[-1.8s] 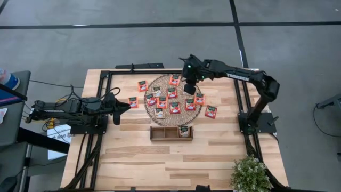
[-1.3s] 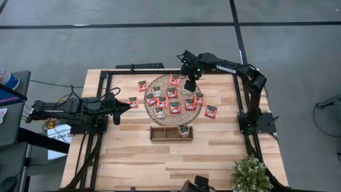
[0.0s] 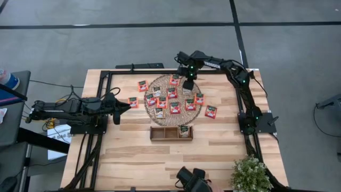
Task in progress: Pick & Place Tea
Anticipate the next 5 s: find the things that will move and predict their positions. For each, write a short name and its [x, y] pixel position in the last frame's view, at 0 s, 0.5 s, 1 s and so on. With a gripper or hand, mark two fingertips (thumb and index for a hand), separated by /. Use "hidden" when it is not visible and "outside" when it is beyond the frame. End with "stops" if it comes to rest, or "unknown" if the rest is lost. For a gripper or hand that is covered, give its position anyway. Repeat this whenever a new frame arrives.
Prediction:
robot's right gripper: [188, 87]/[189, 83] [186, 87]/[188, 83] [187, 90]/[188, 87] [185, 86]/[187, 82] [187, 89]/[189, 85] [187, 88]/[189, 85] [189, 86]/[190, 85] [188, 81]/[188, 81] [186, 83]/[186, 83] [181, 89]/[181, 89] [184, 109]/[184, 109]

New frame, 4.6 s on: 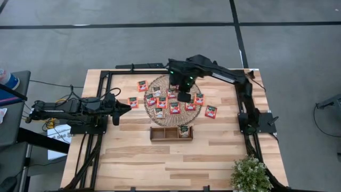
robot's right gripper: [181, 91]/[181, 91] [186, 115]/[186, 115] [195, 127]/[195, 127] [194, 127]/[194, 127] [190, 127]/[190, 127] [187, 128]/[187, 128] [186, 128]/[186, 128] [187, 128]/[187, 128] [188, 129]/[188, 129] [187, 129]/[187, 129] [185, 130]/[185, 129]

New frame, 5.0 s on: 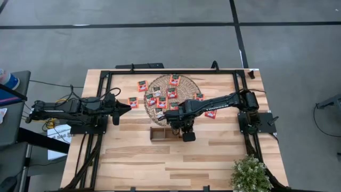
robot's left gripper: [131, 107]/[132, 108] [131, 107]/[132, 108] [131, 107]/[132, 108] [131, 106]/[132, 108] [131, 106]/[132, 108] [140, 102]/[140, 104] [149, 88]/[151, 90] [156, 79]/[157, 80] [155, 81]/[156, 83] [156, 86]/[157, 88] [158, 85]/[160, 86]
robot's right gripper: [185, 130]/[185, 129] [188, 124]/[188, 120] [196, 107]/[196, 104] [198, 94]/[199, 91] [204, 90]/[205, 87] [207, 99]/[208, 96] [207, 105]/[208, 102] [207, 106]/[207, 103] [215, 102]/[215, 99] stops

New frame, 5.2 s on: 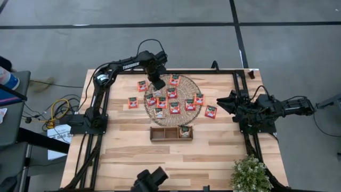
hand on the left: outside outside outside outside [139, 188]/[136, 183] [141, 186]/[138, 180] [142, 183]/[141, 176] [143, 183]/[142, 176] stops

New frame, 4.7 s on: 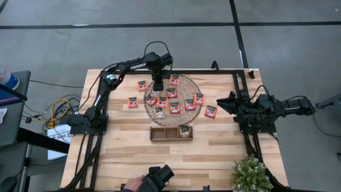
robot's left gripper: [160, 86]/[160, 88] [160, 85]/[161, 87] [159, 85]/[160, 89] [159, 83]/[160, 88] [159, 83]/[160, 88] [159, 83]/[159, 88] [156, 85]/[156, 90] [156, 85]/[156, 89] [156, 85]/[157, 86] [160, 77]/[160, 77] [172, 83]/[172, 83]
robot's right gripper: [217, 103]/[216, 101] [217, 103]/[216, 101] [217, 103]/[216, 101] [217, 103]/[216, 101] [217, 103]/[216, 101] [217, 103]/[216, 101] [217, 103]/[216, 101] [217, 103]/[216, 101] [217, 103]/[216, 101] [217, 103]/[216, 101] [209, 104]/[209, 102]

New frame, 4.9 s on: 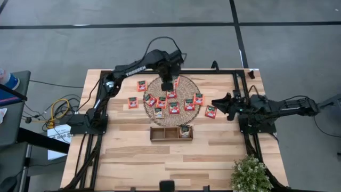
beige tea bag: hidden hidden hidden [184, 104] [183, 104] [182, 105] [182, 104] [183, 104] [182, 104] [184, 112] [186, 119]
robot's left gripper: [169, 80]/[169, 80] [180, 94]/[180, 94] [184, 98]/[184, 98] [183, 97]/[183, 97] [181, 99]/[181, 99] [181, 100]/[181, 100] [182, 100]/[182, 100] [182, 98]/[182, 101] [171, 95]/[171, 101] [174, 99]/[174, 104] [176, 97]/[177, 102]
robot's right gripper: [211, 103]/[211, 101] [202, 104]/[202, 101] [192, 102]/[194, 98] [185, 101]/[187, 98] [184, 99]/[186, 95] [184, 99]/[185, 98] [184, 100]/[184, 100] [184, 101]/[184, 101] [185, 102]/[185, 102] [186, 111]/[186, 111] [188, 117]/[188, 117]

